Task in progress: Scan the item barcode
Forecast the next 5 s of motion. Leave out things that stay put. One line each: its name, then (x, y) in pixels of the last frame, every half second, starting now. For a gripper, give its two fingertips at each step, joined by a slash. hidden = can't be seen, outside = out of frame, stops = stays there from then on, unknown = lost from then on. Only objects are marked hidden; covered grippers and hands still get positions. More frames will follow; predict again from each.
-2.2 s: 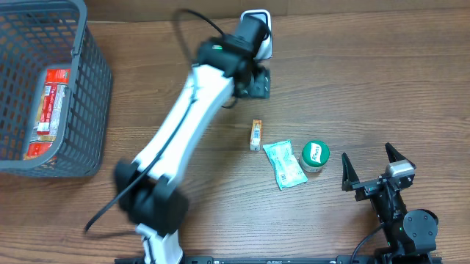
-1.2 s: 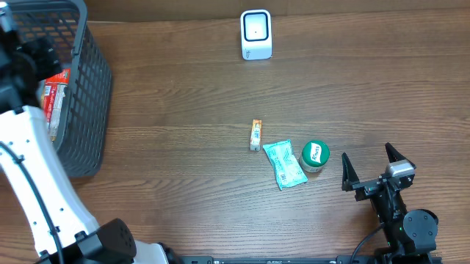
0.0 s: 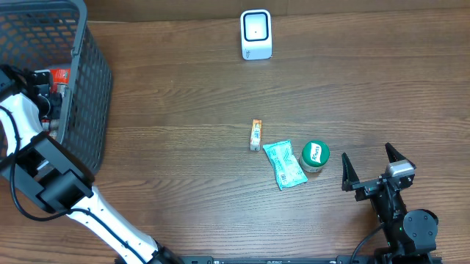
red and orange spaghetti pack: (48, 114) (49, 114) (51, 110) (40, 89) (24, 72) (124, 101) (197, 132) (219, 143) (222, 145) stops
robot's left gripper: (40, 112)/(73, 107) (44, 114)/(71, 109) (55, 109)/(59, 108) (32, 79)/(37, 78) outside/(1, 54) (126, 94)/(130, 92) (203, 126)/(206, 126) (219, 138)/(222, 137) (211, 143)/(236, 139) (208, 125)/(239, 121) (220, 139)/(220, 139)

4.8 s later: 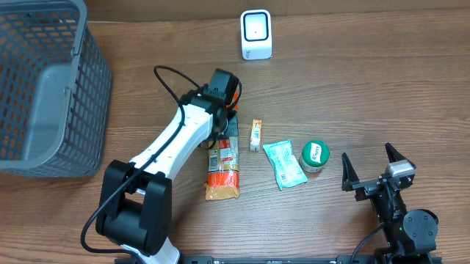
robot's left gripper: (221, 133)/(221, 133) (221, 140)/(222, 140) (220, 135)/(230, 134) (220, 143)/(232, 142) (223, 144)/(229, 144) (220, 145)/(230, 144) (219, 142)/(227, 141) (215, 142)/(227, 140) (213, 137)/(228, 135) (176, 128)/(191, 123) (144, 136)/(169, 126)

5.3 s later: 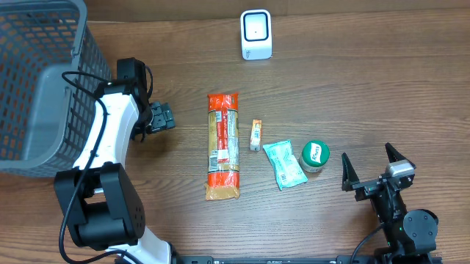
robot's right gripper: (345, 155)/(385, 145) (345, 155)/(385, 145) (345, 155)/(385, 144) (337, 159)/(377, 141) (369, 149)/(416, 135) (367, 116)/(414, 116) (335, 114)/(373, 119) (329, 122)/(365, 129) (307, 142)/(342, 144) (301, 150)/(335, 151) (306, 153)/(335, 154)

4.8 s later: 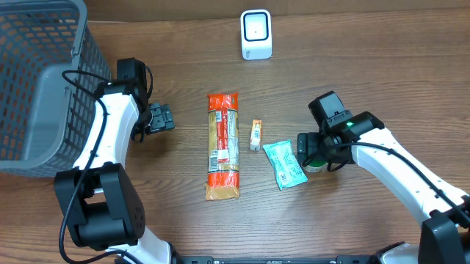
robot's right gripper: (302, 154)/(336, 155) (309, 152)/(337, 152) (313, 152)/(343, 152) (314, 156)/(339, 156) (311, 152)/(335, 150) (311, 152)/(335, 149) (306, 152)/(339, 147) (303, 144)/(340, 138) (302, 150)/(338, 145) (301, 154)/(335, 149) (301, 155)/(336, 150)

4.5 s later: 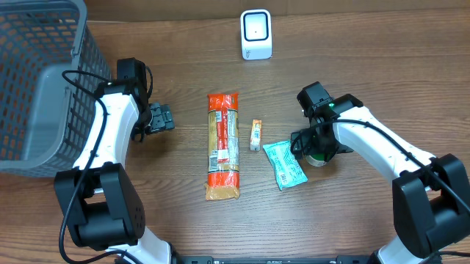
small jar with green lid: (319, 150) (319, 150) (319, 150) (319, 150) (319, 150) (319, 146) (320, 138) (321, 127) (297, 100) (288, 79) (296, 38)
robot's right gripper: (301, 154)/(335, 149) (301, 155)/(336, 150) (304, 155)/(335, 150) (304, 158)/(335, 153) (305, 158)/(334, 153) (309, 157)/(331, 154) (311, 150)/(333, 147) (308, 131)/(333, 129) (284, 104)/(307, 102) (278, 79)/(301, 77) (286, 49)/(313, 45)

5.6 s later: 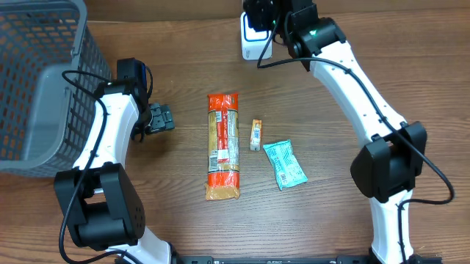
small jar with green lid: (257, 6) (256, 3) (255, 3) (256, 4) (258, 6) (260, 6) (261, 6) (262, 5) hidden hidden (377, 129)
robot's right gripper: (248, 2)/outside outside outside (251, 8)/(271, 8) (252, 9)/(272, 8) (252, 11)/(272, 11) (252, 11)/(272, 12) (252, 9)/(272, 10) (278, 1)/(304, 1) (371, 93)/(397, 101) (366, 124)/(386, 133)

